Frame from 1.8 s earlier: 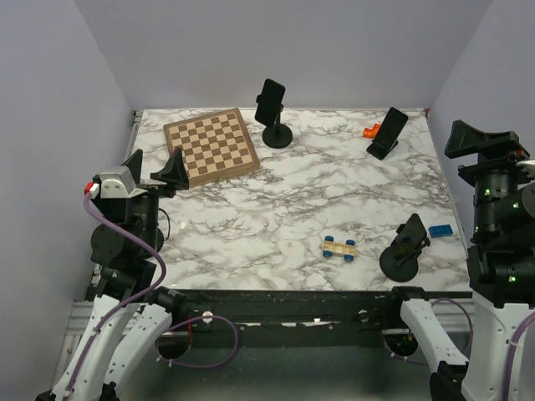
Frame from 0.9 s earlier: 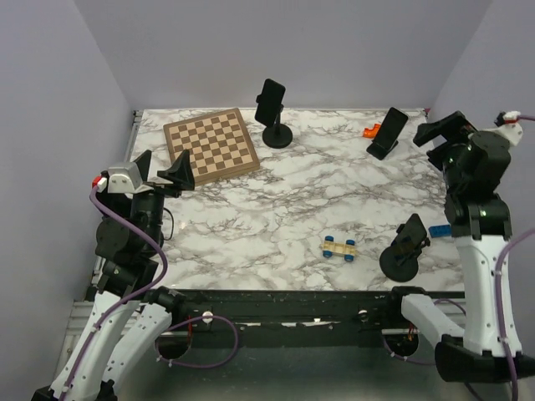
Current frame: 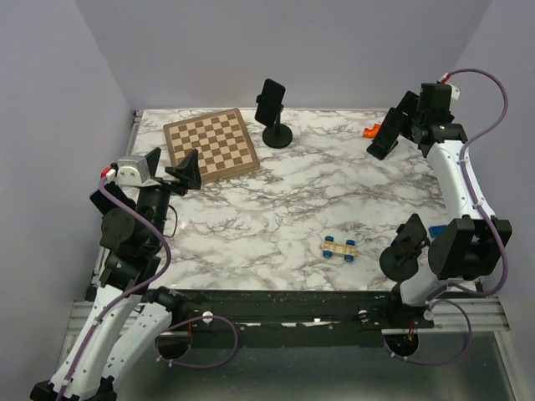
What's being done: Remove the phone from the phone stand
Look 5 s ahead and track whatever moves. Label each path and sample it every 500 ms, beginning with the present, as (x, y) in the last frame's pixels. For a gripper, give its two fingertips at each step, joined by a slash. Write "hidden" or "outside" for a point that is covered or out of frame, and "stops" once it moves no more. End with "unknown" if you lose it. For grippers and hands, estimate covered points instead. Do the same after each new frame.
black smartphone with silver edge: (409, 239) (409, 239) (409, 239) (409, 239) (406, 238) (402, 231) (393, 206) (356, 189) (319, 186) (313, 187) (314, 188)
black round-base phone stand: (404, 254) (404, 254) (404, 254) (404, 254) (402, 255) (401, 254) (392, 226) (357, 205) (324, 204) (318, 205) (318, 205)
robot's left gripper: (162, 147)/(196, 148) (169, 146)/(202, 148) (173, 147)/(205, 150) (178, 147)/(210, 149) (180, 147)/(212, 150) (184, 148)/(215, 151) (198, 149)/(226, 154) (241, 156)/(262, 167) (272, 170)/(287, 184) stops
robot's right gripper: (394, 123)/(419, 137) (409, 175)/(436, 194) (405, 202)/(432, 222) (405, 218)/(427, 234) (406, 224)/(418, 233) (411, 225)/(413, 226) (409, 196)/(411, 197) (367, 175)/(369, 175) (316, 182)/(317, 181) (314, 190)/(340, 190) (309, 198)/(331, 200)

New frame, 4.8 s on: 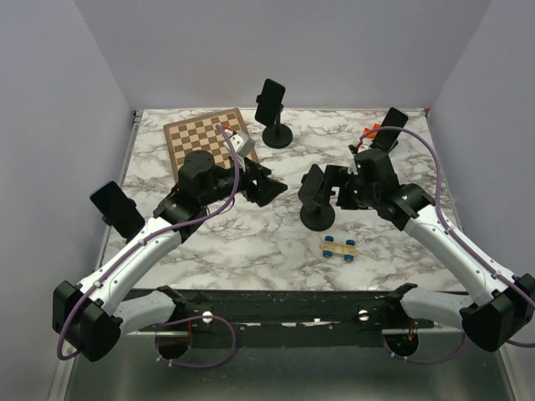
robot's left gripper: (272, 171)/(288, 185) (273, 172)/(288, 187) (272, 173)/(288, 187) (273, 174)/(288, 189) (271, 170)/(287, 184) (271, 172)/(288, 186) (271, 173)/(288, 187) (272, 173)/(288, 187) (274, 178)/(290, 192) (285, 189)/(300, 203) (299, 189)/(312, 203)
robot's right gripper: (313, 198)/(339, 200) (314, 197)/(330, 198) (327, 198)/(343, 200) (333, 196)/(361, 200) (317, 183)/(346, 189) (315, 181)/(346, 188) (310, 180)/(338, 186) (314, 181)/(340, 185) (313, 182)/(338, 184) (312, 186)/(337, 186) (310, 186)/(335, 184)

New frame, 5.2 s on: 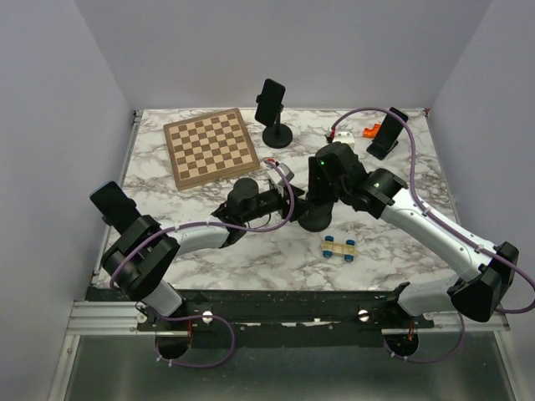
robot's left gripper: (305, 191)/(314, 202) (311, 193)/(316, 199) (310, 192)/(317, 202) (312, 195)/(315, 201) (310, 194)/(313, 200) (309, 198)/(312, 203) (302, 199)/(313, 209) (305, 193)/(320, 205) (318, 192)/(326, 199) (318, 196)/(323, 201) (312, 197)/(316, 202)
robot's right gripper: (310, 186)/(335, 184) (311, 186)/(336, 184) (311, 186)/(336, 184) (313, 185)/(337, 183) (314, 184)/(338, 181) (311, 186)/(334, 178) (316, 184)/(339, 179) (320, 183)/(344, 178) (320, 183)/(344, 178) (318, 182)/(343, 178) (312, 185)/(334, 176)

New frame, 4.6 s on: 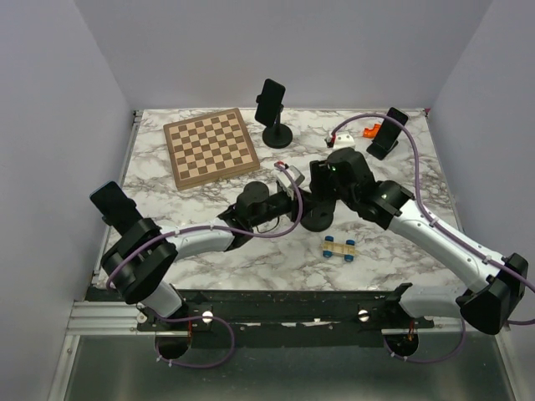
black smartphone with silver edge: (323, 189) (322, 191) (320, 192) (319, 194) (317, 197) (314, 200) (291, 205) (243, 231) (219, 257) stops
robot's left gripper: (315, 196)/(319, 202) (313, 197)/(316, 202) (313, 198)/(316, 203) (313, 196)/(315, 202) (308, 202)/(308, 203) (294, 191)/(296, 193) (213, 137)/(245, 149) (155, 149)/(195, 153) (137, 151)/(179, 153) stops
robot's right gripper: (316, 183)/(340, 178) (311, 186)/(333, 176) (310, 191)/(330, 178) (311, 192)/(331, 179) (304, 200)/(321, 186) (304, 187)/(323, 176) (294, 188)/(310, 182) (223, 215)/(243, 214) (206, 241)/(227, 242) stops

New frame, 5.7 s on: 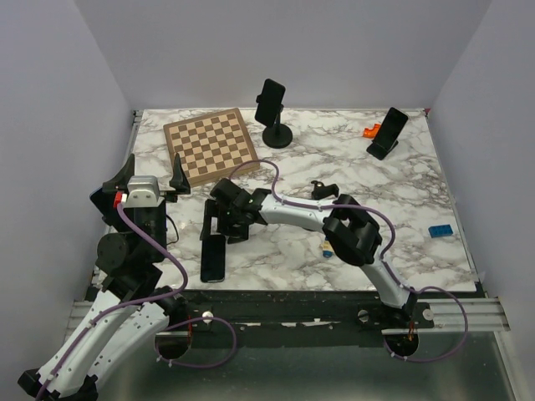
black round-base phone stand: (315, 206) (315, 206) (315, 206) (315, 206) (315, 206) (341, 200) (382, 197) (422, 199) stops
robot's left gripper: (135, 153)/(176, 152) (133, 154)/(174, 153) (138, 153)/(179, 154) (143, 153)/(184, 154) (144, 153)/(185, 154) (146, 152)/(187, 154) (150, 153)/(191, 156) (152, 153)/(192, 157) (154, 155)/(194, 159) (160, 155)/(200, 161) (164, 156)/(203, 163)
robot's right gripper: (203, 238)/(228, 241) (252, 216)/(277, 206) (307, 185)/(337, 188) (311, 188)/(340, 183) (308, 194)/(335, 186) (325, 186)/(350, 185) (407, 168)/(428, 181) (427, 168)/(451, 187) (409, 128)/(436, 145) (377, 124)/(401, 137) (381, 123)/(404, 136)

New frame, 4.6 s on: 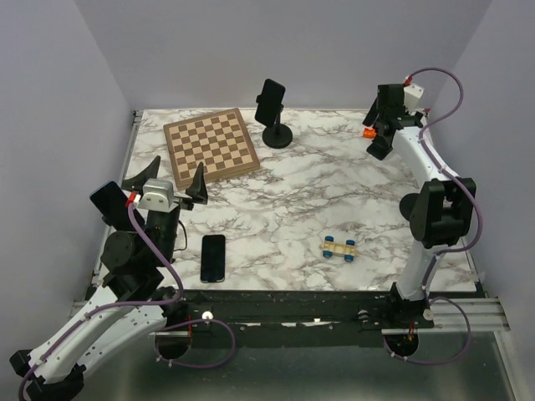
black smartphone: (390, 129) (390, 129) (390, 129) (390, 129) (391, 129) (391, 129) (310, 184) (256, 250) (245, 257) (237, 258) (241, 256)
robot's left gripper: (162, 155)/(202, 161) (164, 156)/(203, 163) (163, 157)/(202, 164) (165, 157)/(204, 165) (166, 157)/(205, 165) (167, 156)/(207, 163) (172, 154)/(211, 162) stops
robot's right gripper: (376, 123)/(400, 135) (381, 123)/(404, 135) (382, 124)/(405, 136) (384, 119)/(405, 130) (387, 120)/(404, 129) (399, 102)/(419, 113) (297, 182)/(318, 185) (243, 246)/(263, 246) (234, 248)/(254, 250) (226, 248)/(247, 249) (231, 245)/(252, 246)

